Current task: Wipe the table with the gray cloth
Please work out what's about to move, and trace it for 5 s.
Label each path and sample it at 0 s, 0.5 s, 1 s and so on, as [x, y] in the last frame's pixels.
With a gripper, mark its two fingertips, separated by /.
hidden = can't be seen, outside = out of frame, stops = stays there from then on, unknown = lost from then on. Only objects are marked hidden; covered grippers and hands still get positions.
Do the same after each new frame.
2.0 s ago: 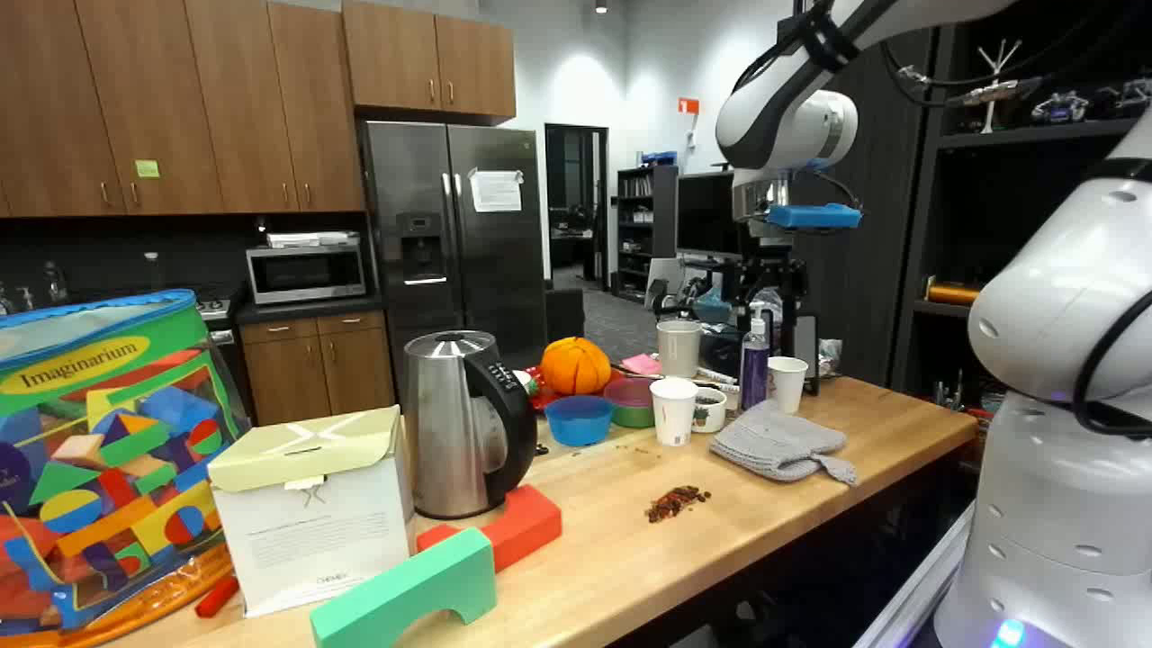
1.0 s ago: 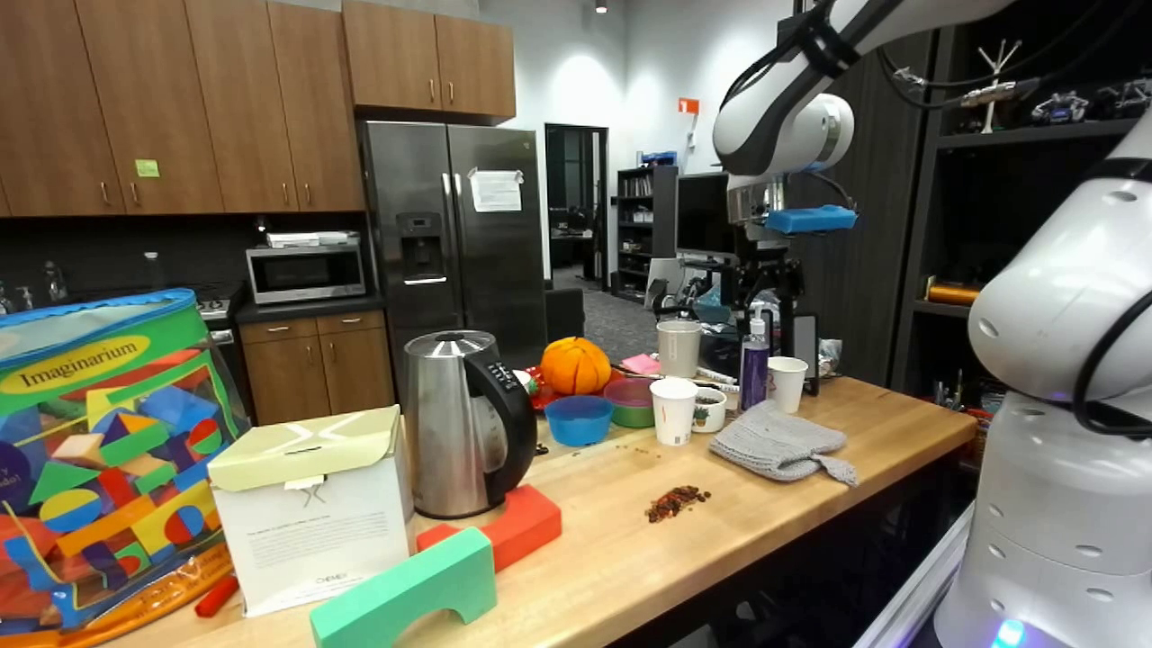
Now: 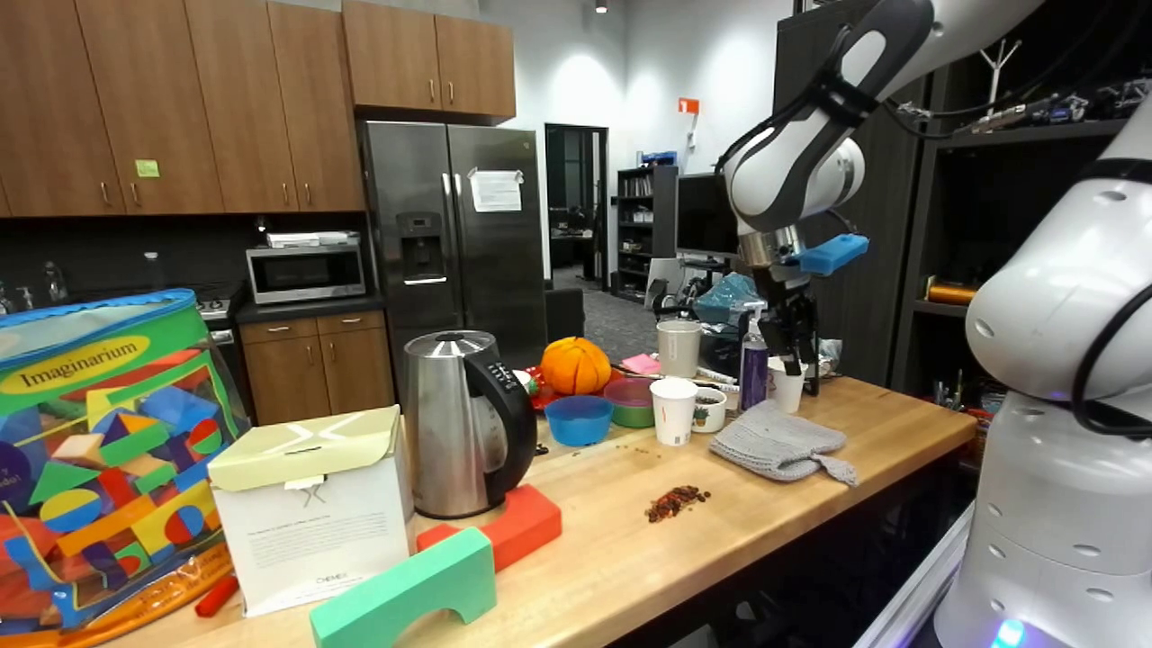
gripper: [809, 364]/[796, 375] [811, 388]/[811, 388] [806, 385]/[797, 394] [802, 373]/[782, 392] [773, 366]/[740, 384] [780, 382]/[743, 400] [804, 395]/[769, 413] [799, 414]/[772, 433] [793, 428]/[771, 446] [783, 434]/[774, 442] [780, 437]/[777, 440]

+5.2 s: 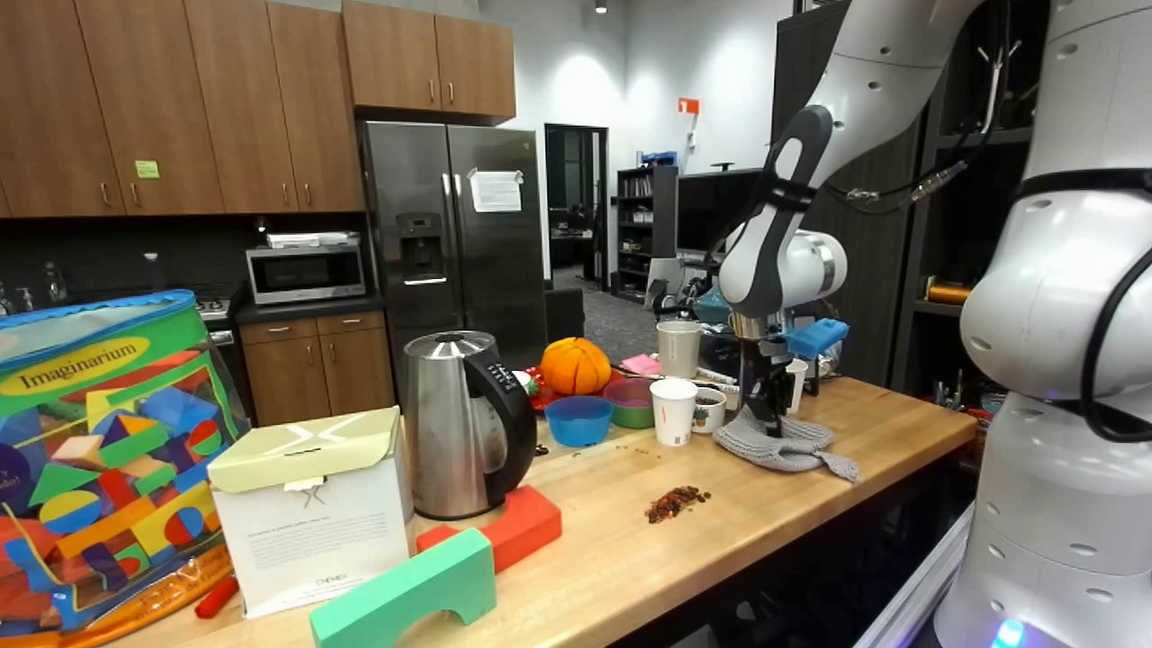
gray cloth: [778, 441] [771, 442] [762, 443] [727, 453] [688, 464] [650, 475] [634, 479] [624, 481] [626, 479] [638, 475] [649, 471]
white paper cup: [673, 410] [673, 410] [673, 410] [662, 412] [648, 414] [635, 416] stops
gripper: [780, 437]/[777, 440] [777, 438]/[774, 441] [765, 439]/[762, 442] [759, 440]/[755, 443] [708, 458]/[703, 459] [658, 472]/[652, 470] [640, 476]/[634, 474] [630, 479]/[623, 478] [630, 479]/[623, 479] [637, 477]/[630, 478] [657, 470]/[650, 472]

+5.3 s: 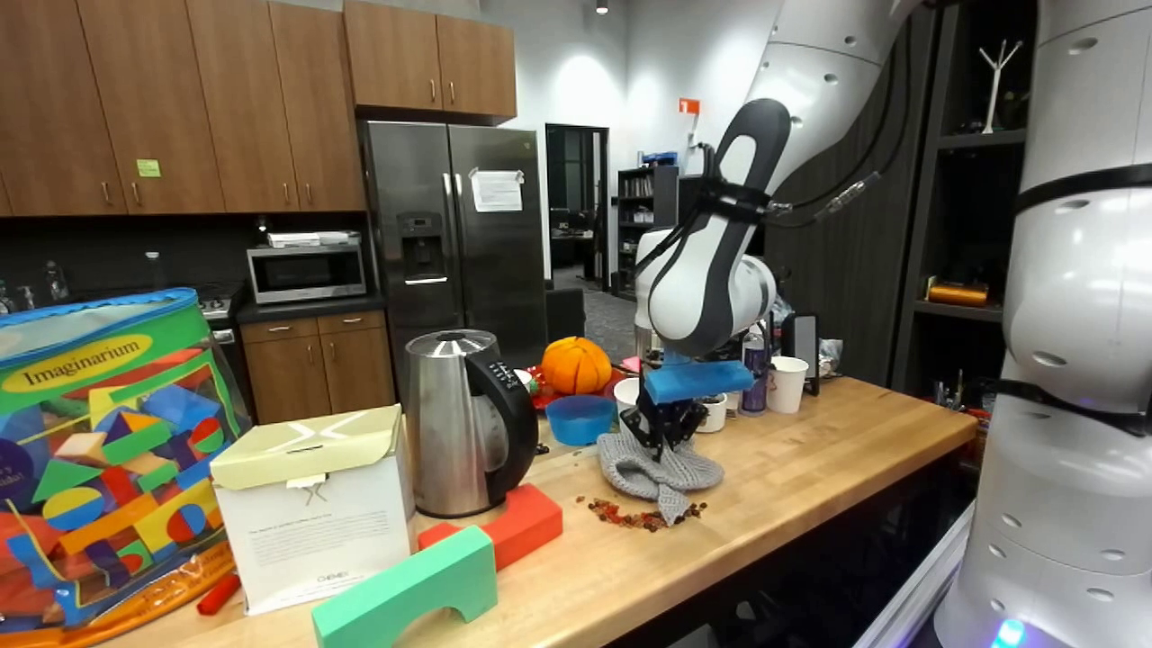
gray cloth: [657, 468] [674, 458] [691, 455] [702, 452] [704, 452] [691, 454] [664, 468] [636, 482] [625, 486] [627, 479] [635, 468]
white paper cup: [637, 412] [649, 407] [661, 403] [670, 401] [670, 401] [668, 402] [646, 411] stops
gripper: [666, 466]/[659, 467] [685, 458]/[678, 459] [702, 456]/[695, 456] [715, 453]/[708, 453] [716, 452]/[709, 452] [698, 454]/[691, 454] [673, 464]/[665, 466] [641, 478]/[633, 480] [633, 479]/[626, 482] [636, 476]/[629, 477] [642, 469]/[635, 469]

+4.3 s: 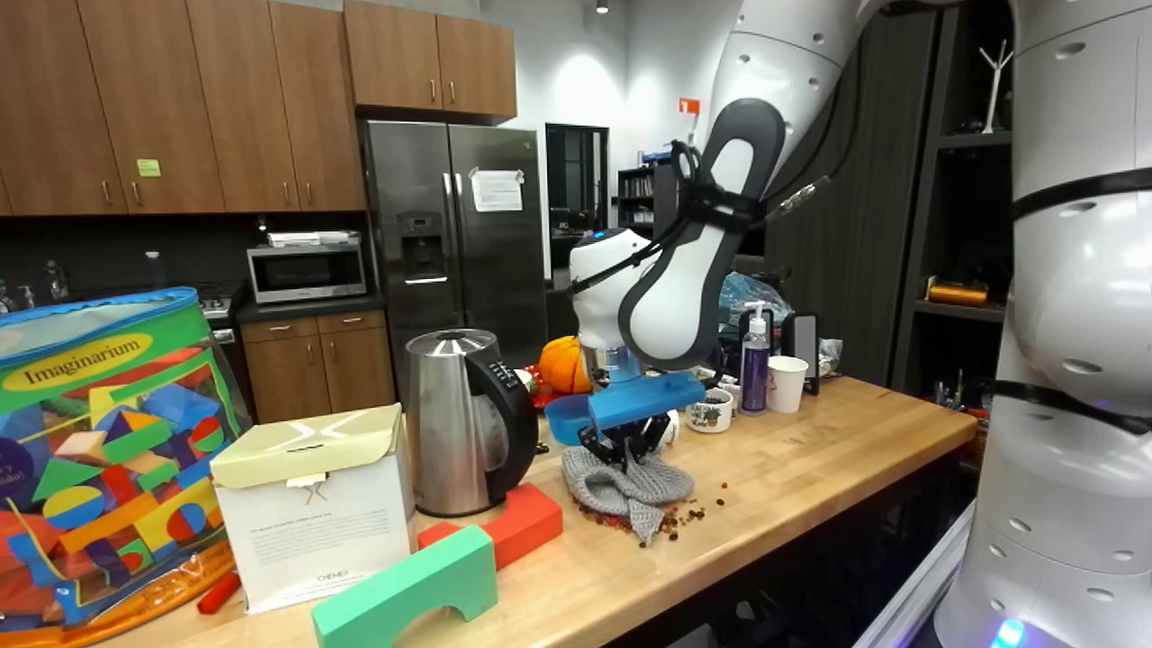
gray cloth: [625, 484] [630, 472] [642, 463] [657, 455] [674, 450] [669, 452] [659, 458] [633, 472] [611, 482] [608, 481] [622, 468]
white paper cup: [650, 427] [650, 420] [652, 416] [656, 412] [662, 407] [659, 407] [655, 409] [649, 419] [649, 424] [650, 425] [659, 418]
gripper: [634, 478]/[627, 480] [639, 472]/[632, 472] [649, 465]/[642, 464] [668, 458]/[661, 456] [691, 453]/[684, 450] [692, 453]/[685, 451] [665, 460]/[658, 459] [641, 469]/[634, 470] [617, 476]/[610, 479] [618, 474]/[611, 477] [633, 465]/[626, 466]

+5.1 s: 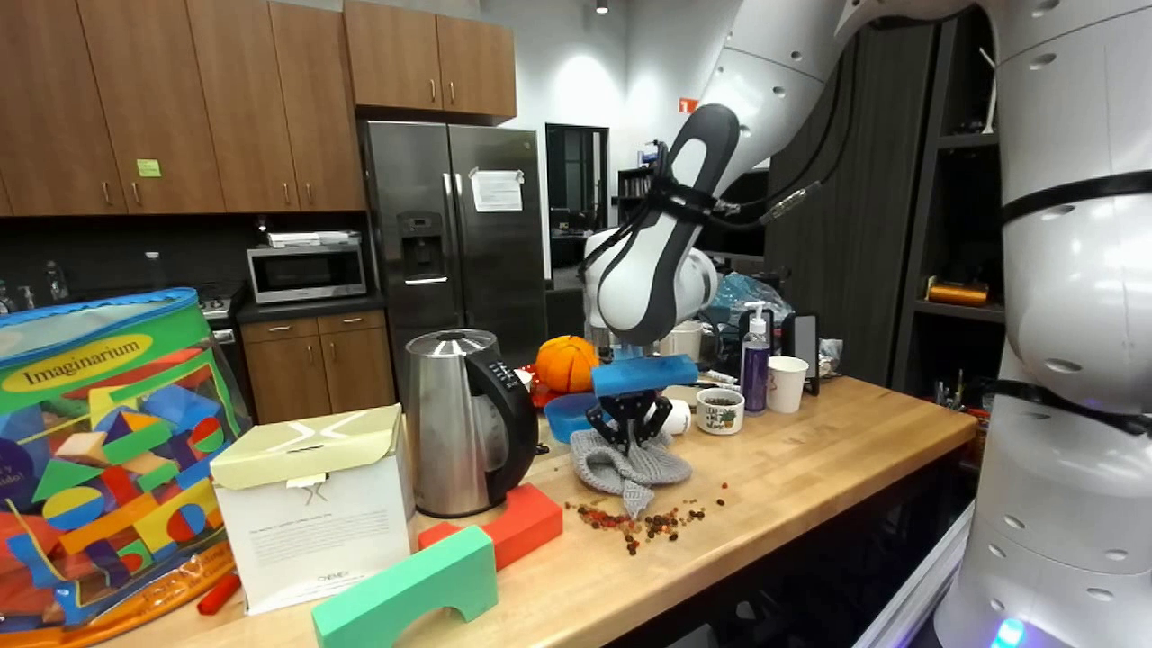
gray cloth: [626, 464] [644, 455] [661, 450] [667, 451] [650, 461] [620, 472] [594, 482] [594, 476] [604, 465] [621, 455] [631, 454]
gripper: [638, 463]/[631, 464] [655, 457]/[647, 457] [676, 453]/[669, 452] [678, 453]/[671, 452] [659, 460]/[652, 460] [630, 467]/[623, 469] [599, 476]/[593, 480] [598, 474]/[592, 477] [617, 461]/[610, 462] [633, 455]/[626, 455] [646, 453]/[639, 452]

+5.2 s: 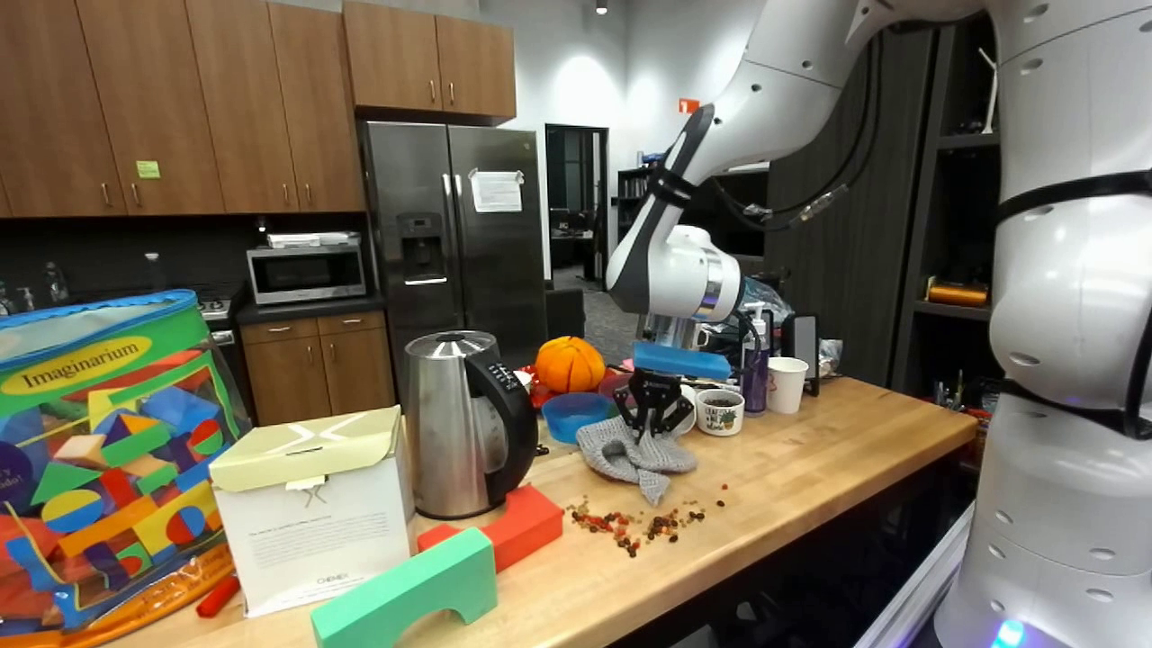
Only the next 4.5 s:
gray cloth: [634, 454] [616, 463] [598, 472] [585, 478] [591, 475] [597, 473] stops
gripper: [646, 453]/[639, 452] [637, 457]/[630, 457] [609, 465]/[602, 467] [588, 472]/[582, 475] [597, 469]/[585, 473] [633, 460]/[593, 469] [644, 437]/[591, 446] [645, 405]/[590, 414] [641, 385]/[584, 392] [640, 381]/[583, 387]

